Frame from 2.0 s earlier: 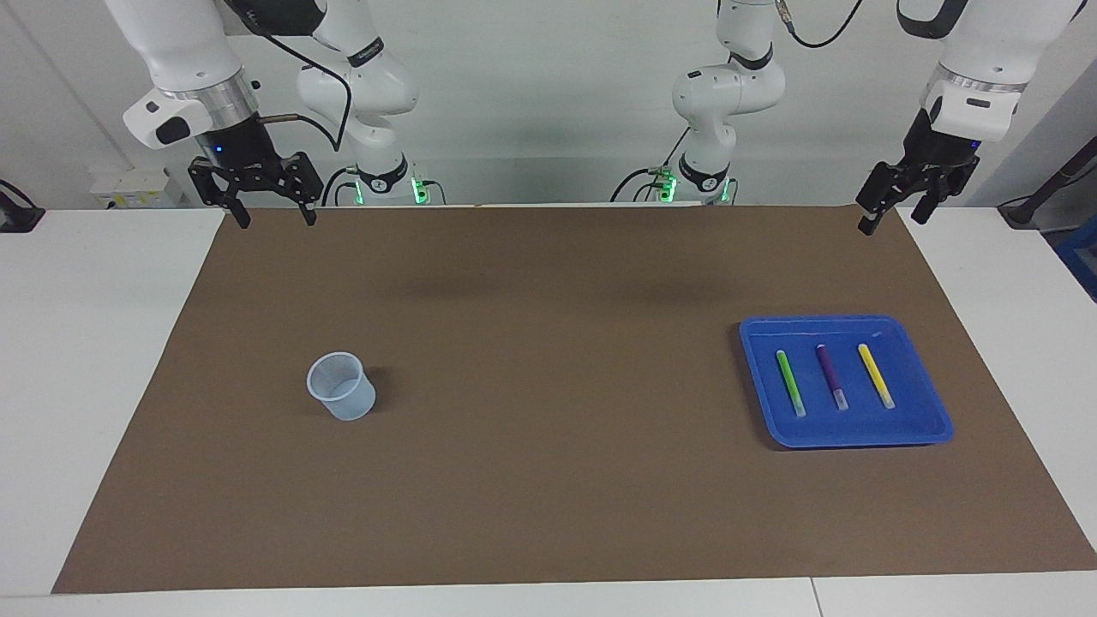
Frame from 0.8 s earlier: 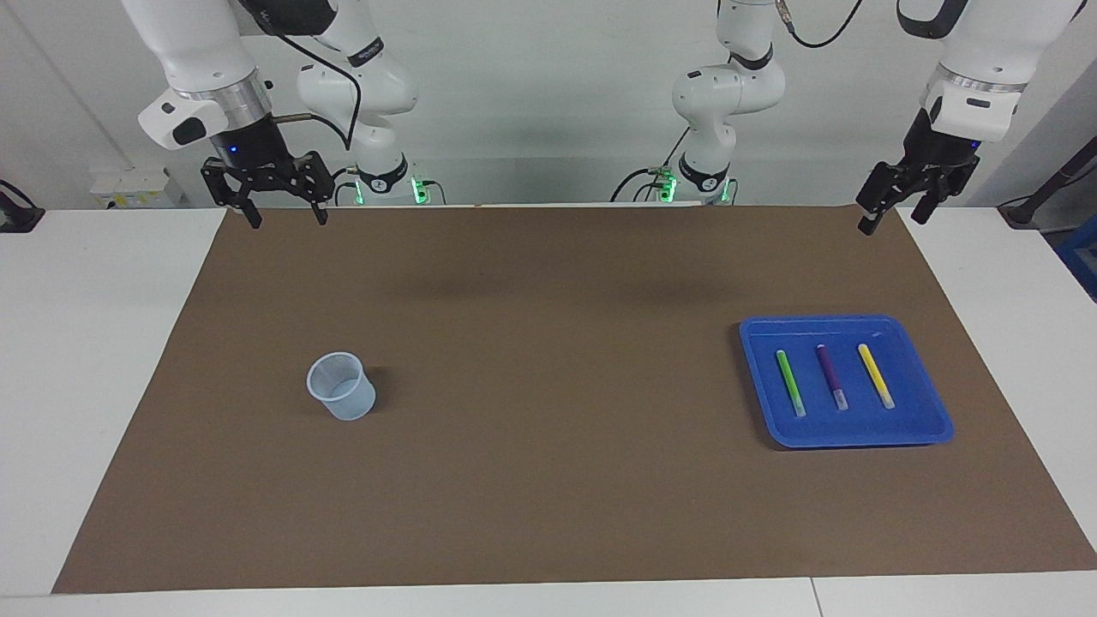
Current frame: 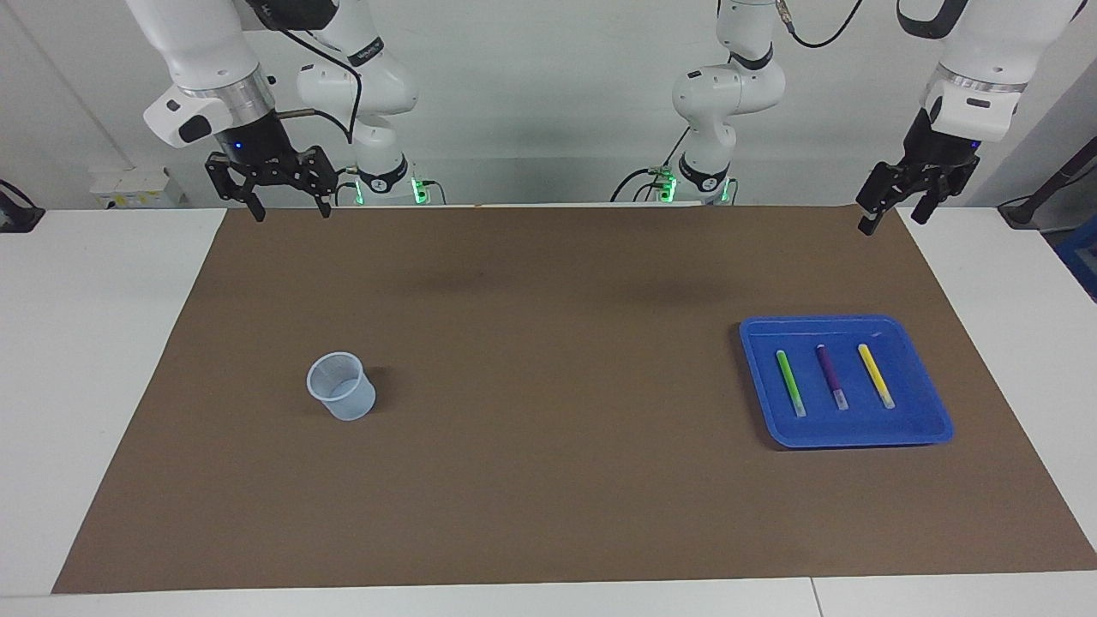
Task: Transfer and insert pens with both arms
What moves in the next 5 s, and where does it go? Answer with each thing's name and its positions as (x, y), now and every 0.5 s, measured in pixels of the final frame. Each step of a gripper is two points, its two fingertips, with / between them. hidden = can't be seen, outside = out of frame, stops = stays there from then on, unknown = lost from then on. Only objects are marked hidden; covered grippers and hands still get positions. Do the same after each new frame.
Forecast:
robot's left gripper: (869, 230)/(918, 219) (869, 230)/(918, 219) (869, 230)/(918, 219) (869, 230)/(918, 219) (869, 230)/(918, 219) (869, 230)/(918, 219) (869, 230)/(918, 219) (873, 230)/(921, 219) (866, 228)/(915, 217) (857, 207)/(905, 196) (855, 222)/(902, 210)
robot's right gripper: (264, 218)/(325, 214) (268, 213)/(328, 209) (270, 210)/(330, 205) (271, 209)/(331, 203) (271, 209)/(331, 203) (284, 208)/(343, 199) (285, 207)/(344, 199) (305, 205)/(362, 195) (332, 202)/(387, 189) (372, 194)/(426, 184) (383, 190)/(435, 184)

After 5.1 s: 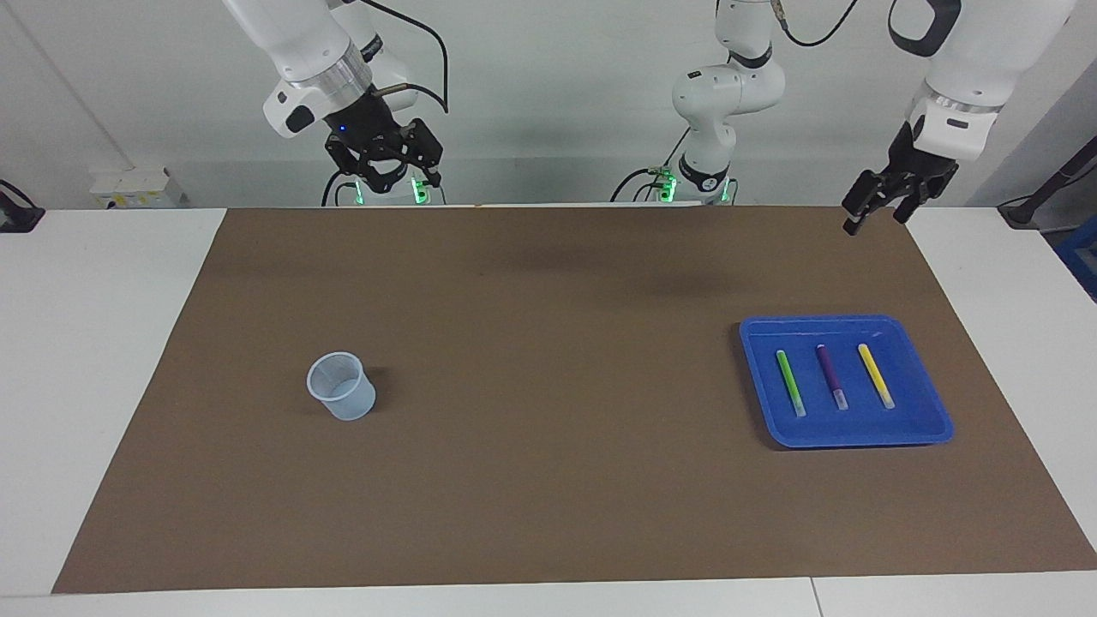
robot's left gripper: (853, 229)/(899, 218) (829, 291)/(875, 283) (839, 318)/(884, 311) (847, 344)/(891, 339) (851, 377)/(892, 372) (883, 384)/(928, 381) (873, 393)/(916, 394) (866, 394)/(905, 395) (870, 389)/(907, 391) (871, 389)/(899, 391) (874, 384)/(881, 385)
robot's right gripper: (385, 189)/(436, 183) (394, 186)/(442, 181) (408, 198)/(449, 198) (421, 216)/(457, 216) (463, 224)/(498, 220) (509, 227)/(546, 222) (554, 247)/(593, 239) (560, 275)/(589, 267) (552, 298)/(580, 292) stops

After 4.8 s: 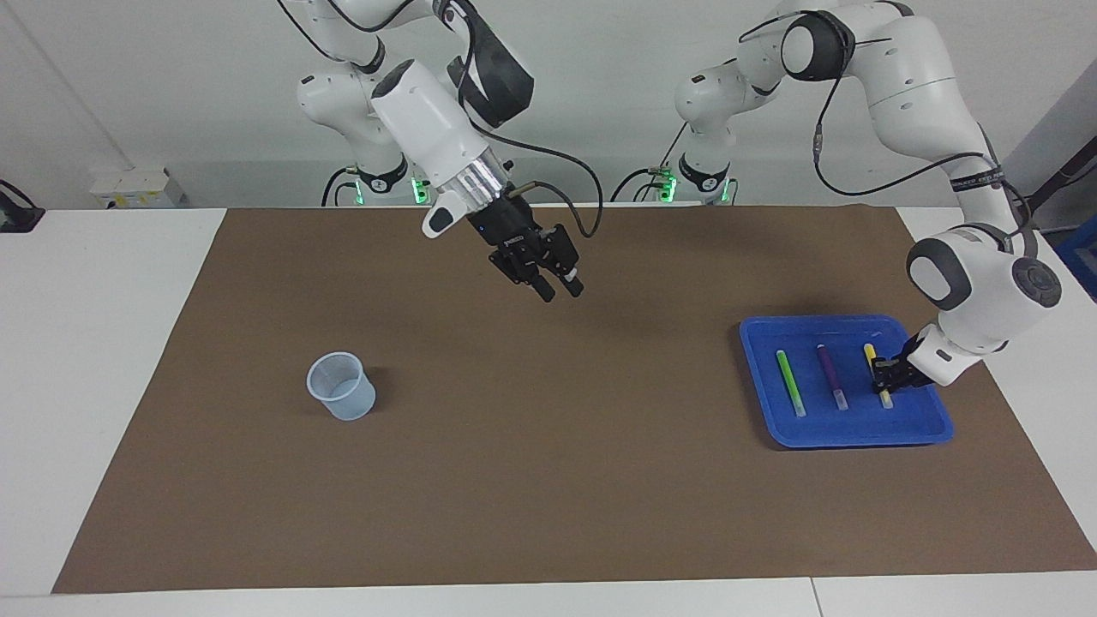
yellow pen: (878, 375) (874, 358) (850, 334) (799, 322) (752, 313) (719, 304) (688, 296) (655, 292) (647, 292) stops
robot's left gripper: (877, 390)/(885, 391) (874, 373)/(881, 374) (844, 343)/(849, 341) (808, 333)/(811, 327) (759, 331)/(761, 324) (718, 319)/(720, 311) (682, 312)/(684, 304) (662, 309)/(663, 301) stops
robot's right gripper: (552, 298)/(578, 293) (557, 296)/(583, 290) (579, 283)/(605, 278) (611, 274)/(636, 270) (621, 276)/(646, 273) (621, 284)/(644, 280) (633, 280)/(654, 275) (633, 282)/(654, 278) (631, 282)/(651, 278) (624, 287)/(645, 283) (626, 287)/(643, 284)

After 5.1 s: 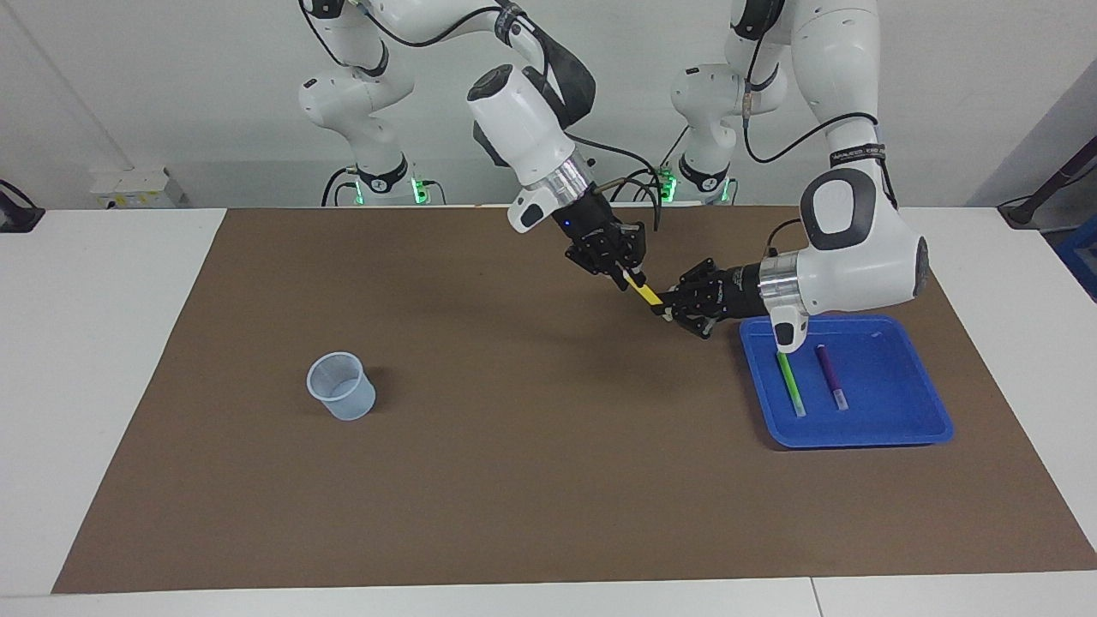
yellow pen: (646, 293) (646, 293) (646, 296) (625, 293) (556, 283) (478, 283) (316, 308) (297, 327) (308, 351) (325, 353) (335, 353)
robot's left gripper: (655, 311)/(657, 303) (655, 311)/(656, 303) (663, 322)/(668, 288) (721, 337)/(736, 302) (789, 353)/(816, 335) (842, 372)/(885, 367) (838, 382)/(878, 382) (835, 388)/(870, 388) (834, 391)/(865, 392) (832, 392)/(850, 393) (836, 393)/(845, 393)
robot's right gripper: (627, 287)/(643, 284) (632, 286)/(640, 284) (630, 288)/(639, 285) (623, 287)/(632, 285) (540, 272)/(550, 271) (398, 285)/(409, 281) (308, 303)/(318, 298) (286, 327)/(297, 321) (298, 344)/(308, 339) (320, 344)/(329, 339) (326, 345)/(335, 339)

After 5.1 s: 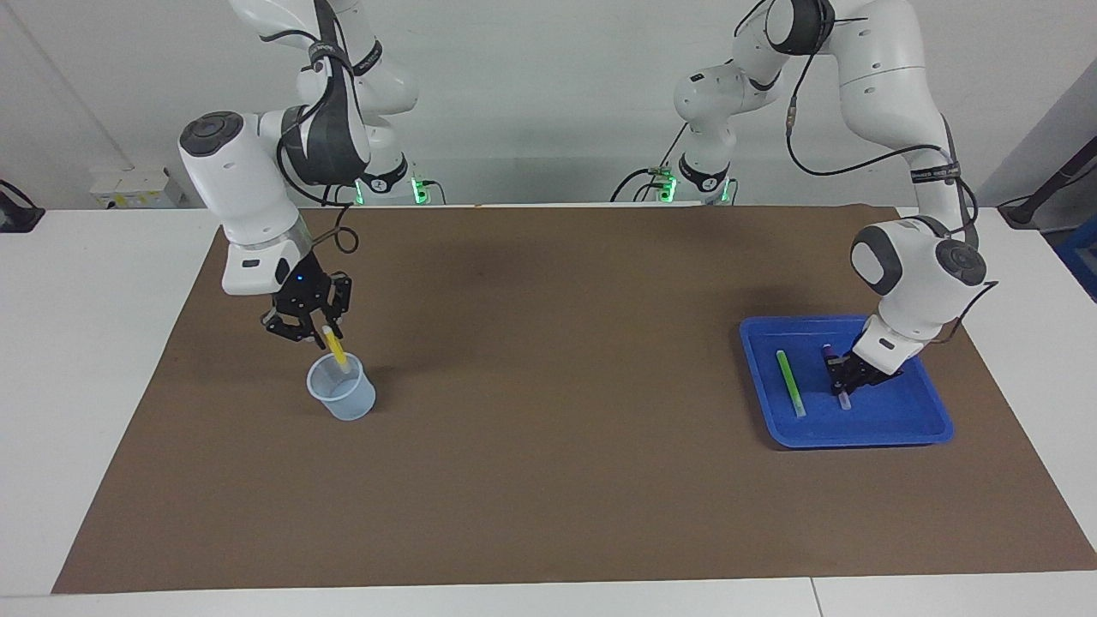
yellow pen: (338, 353) (339, 384) stops
purple pen: (836, 377) (842, 375) (826, 362) (804, 346) (773, 336) (739, 334) (698, 324) (666, 313) (641, 305) (627, 301) (621, 303)
robot's left gripper: (837, 393)/(845, 393) (843, 392)/(851, 392) (834, 385)/(841, 384) (811, 364)/(816, 361) (780, 353)/(781, 348) (745, 350)/(746, 343) (704, 340)/(704, 333) (670, 328)/(671, 320) (643, 320)/(644, 313) (632, 317)/(634, 309) (631, 318)/(632, 309)
robot's right gripper: (325, 346)/(337, 338) (297, 353)/(346, 323) (300, 353)/(350, 322) (337, 330)/(388, 302) (395, 306)/(445, 279) (498, 262)/(549, 248) (528, 260)/(576, 250) (549, 279)/(597, 267) (564, 282)/(610, 269) (587, 288)/(624, 277) (594, 290)/(619, 281)

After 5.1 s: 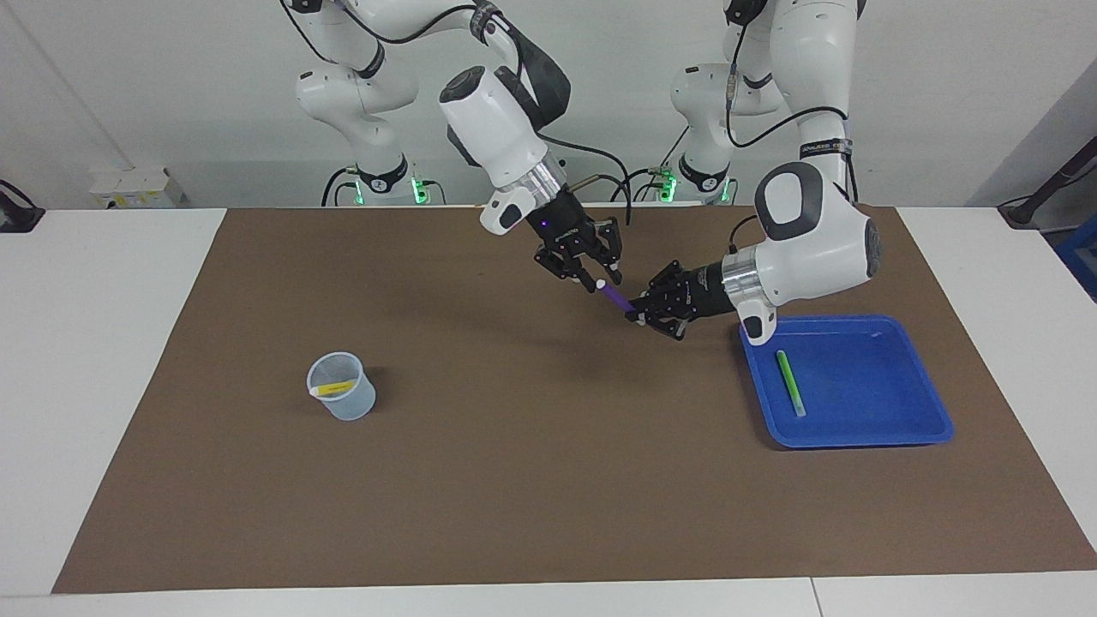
purple pen: (620, 303) (617, 303) (617, 303) (617, 303) (617, 303) (617, 303) (616, 304) (608, 310) (595, 322) (555, 331) (507, 329)
robot's left gripper: (630, 318)/(631, 310) (626, 320)/(627, 311) (626, 320)/(627, 312) (626, 320)/(627, 312) (626, 320)/(627, 312) (626, 320)/(627, 312) (626, 323)/(627, 309) (635, 335)/(637, 289) (664, 339)/(678, 302) (735, 343)/(766, 326) (778, 363)/(821, 358)
robot's right gripper: (595, 290)/(619, 282) (598, 290)/(617, 283) (594, 294)/(613, 287) (595, 294)/(610, 288) (596, 294)/(609, 289) (598, 293)/(607, 290) (598, 293)/(607, 290) (591, 302)/(601, 298) (577, 312)/(587, 309) (539, 322)/(549, 318) (484, 319)/(494, 316)

